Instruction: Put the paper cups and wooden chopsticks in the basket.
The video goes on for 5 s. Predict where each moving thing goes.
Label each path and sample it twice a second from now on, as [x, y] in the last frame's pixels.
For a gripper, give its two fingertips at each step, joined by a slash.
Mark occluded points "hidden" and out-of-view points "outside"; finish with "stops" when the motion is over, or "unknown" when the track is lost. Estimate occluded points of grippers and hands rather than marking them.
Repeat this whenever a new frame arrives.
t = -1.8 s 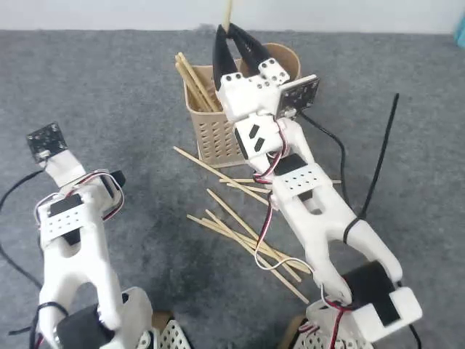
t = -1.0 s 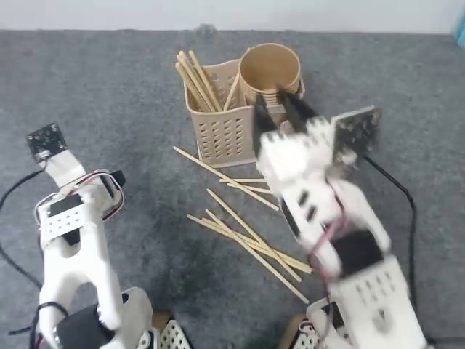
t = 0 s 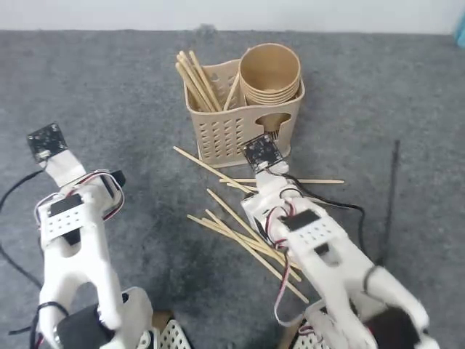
wooden chopstick: [226, 178] [226, 178] [226, 182] [226, 184] [226, 183] [232, 194] [246, 222] [251, 232] [250, 234] [243, 228] [235, 208]
wooden chopstick: [254, 235] [254, 235] [254, 235] [254, 235] [254, 235] [254, 235] [255, 234] [256, 233] [255, 233] [248, 228] [243, 210]
wooden chopstick: [262, 246] [262, 246] [262, 246] [262, 246] [262, 246] [262, 246] [262, 246] [262, 246] [262, 246] [257, 244] [252, 242]
right gripper: [249, 196]/[267, 189] [251, 198]/[264, 192] [260, 204]/[272, 197] [259, 209]/[275, 201] [251, 206]/[264, 199] [251, 210]/[260, 203] [262, 235]/[272, 227] [246, 237]/[259, 225] [229, 229]/[241, 217] [223, 219]/[230, 212] [216, 199]/[223, 194]

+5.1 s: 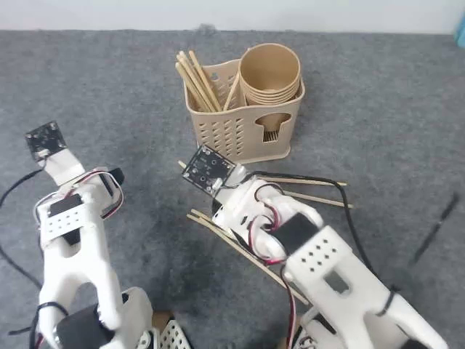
wooden chopstick: [234, 203] [236, 177] [234, 132] [229, 86] [216, 51] [208, 86] [207, 97] stops
wooden chopstick: [243, 207] [245, 198] [239, 215] [233, 229] [233, 229] [233, 229] [233, 229] [233, 229] [233, 229] [233, 229] [226, 228]
left gripper: [101, 180]/[121, 172] [101, 180]/[121, 172] [101, 180]/[121, 172] [101, 180]/[121, 172] [101, 180]/[121, 172] [101, 180]/[121, 172] [104, 179]/[125, 170] [132, 186]/[155, 177] [165, 195]/[191, 187] [173, 212]/[195, 206] [173, 216]/[194, 210]
right gripper: [214, 195]/[222, 190] [222, 168]/[231, 166] [228, 116]/[238, 116] [226, 65]/[238, 66] [214, 20]/[226, 19] [213, 34]/[240, 27] [251, 89]/[284, 85] [275, 153]/[304, 150] [293, 218]/[316, 215] [296, 231]/[318, 228] [296, 231]/[318, 228]

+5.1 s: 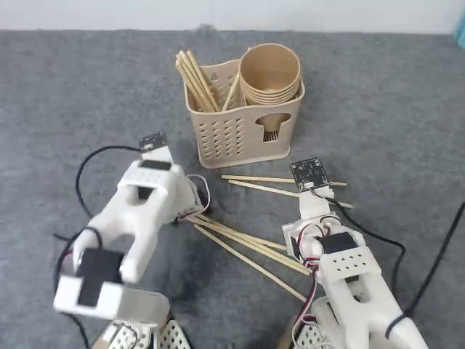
wooden chopstick: [225, 228] [221, 252] [217, 257] [217, 257] [213, 258] [189, 262] [182, 241] [182, 236] [182, 236] [181, 235] [179, 233]
left gripper: [173, 217]/[193, 211] [174, 206]/[183, 204] [170, 201]/[186, 199] [172, 212]/[188, 210] [172, 211]/[181, 209] [169, 201]/[175, 199] [128, 136]/[136, 134] [123, 145]/[135, 143] [158, 191]/[178, 187] [162, 199]/[176, 196] [161, 193]/[169, 191]

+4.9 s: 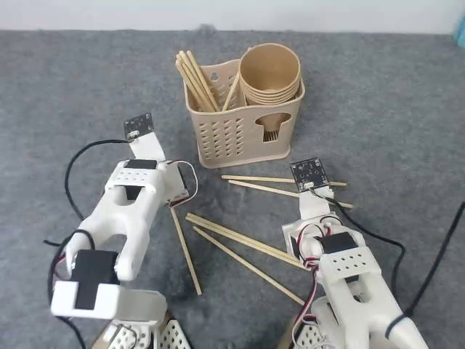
wooden chopstick: [179, 233] [179, 230] [179, 230] [179, 230] [179, 230] [179, 230] [169, 232] [156, 192] [128, 117] [119, 36] [149, 63]
left gripper: [165, 199]/[172, 197] [147, 168]/[155, 165] [148, 178]/[163, 172] [154, 193]/[170, 189] [148, 177]/[169, 173] [157, 189]/[181, 185] [156, 184]/[167, 182] [135, 138]/[143, 136] [87, 69]/[97, 65] [52, 13]/[72, 8] [60, 42]/[90, 34]

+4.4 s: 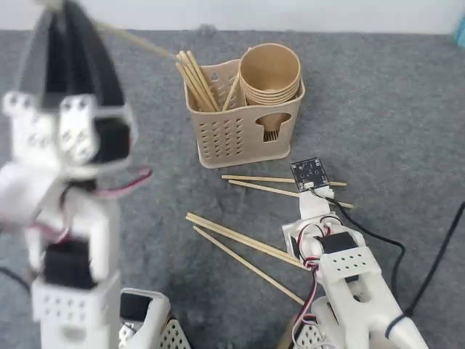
wooden chopstick: [113, 31] [143, 58] [173, 85] [203, 112] stops
left gripper: [51, 7]/[68, 2] [58, 36]/[87, 29] [65, 65]/[105, 56] [73, 95]/[124, 82] [104, 171]/[139, 159] [101, 172]/[135, 160] [100, 172]/[126, 162] [98, 172]/[122, 162] [96, 172]/[118, 162] stops
right gripper: [296, 231]/[318, 228] [298, 231]/[319, 227] [299, 231]/[321, 227] [300, 230]/[322, 227] [300, 230]/[322, 227] [301, 228]/[323, 225] [271, 237]/[291, 228] [251, 234]/[268, 224] [231, 231]/[246, 221] [216, 228]/[230, 217] [215, 231]/[229, 220]

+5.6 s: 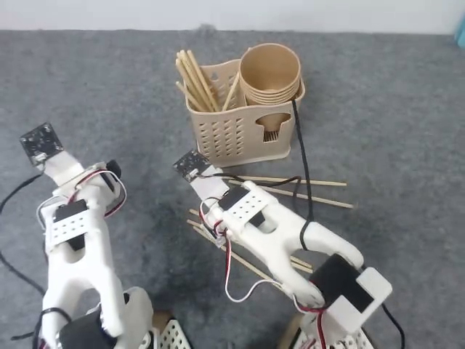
wooden chopstick: [248, 266] [241, 260] [240, 260] [242, 263] [248, 267] [249, 268] [249, 268] [247, 270] [244, 274] [242, 277] [240, 278]
wooden chopstick: [250, 246] [245, 248] [242, 250] [241, 252] [240, 255] [240, 255] [240, 255] [239, 255] [237, 256] stops
wooden chopstick: [251, 239] [247, 239] [242, 236] [242, 241] [245, 249] [246, 251] [246, 251] [243, 252] [234, 234] [224, 212] [225, 147]
left gripper: [95, 172]/[115, 161] [95, 172]/[115, 161] [95, 172]/[115, 161] [95, 172]/[115, 161] [95, 172]/[115, 161] [93, 172]/[112, 162] [83, 172]/[103, 160] [77, 177]/[94, 166] [76, 177]/[94, 166] [77, 175]/[95, 164] [88, 170]/[109, 159]
right gripper: [210, 233]/[224, 220] [203, 231]/[214, 221] [195, 227]/[204, 219] [191, 210]/[199, 203] [189, 184]/[198, 178] [207, 171]/[226, 164] [203, 205]/[220, 193] [196, 225]/[210, 214] [191, 204]/[202, 195] [185, 173]/[195, 167] [205, 103]/[215, 98]

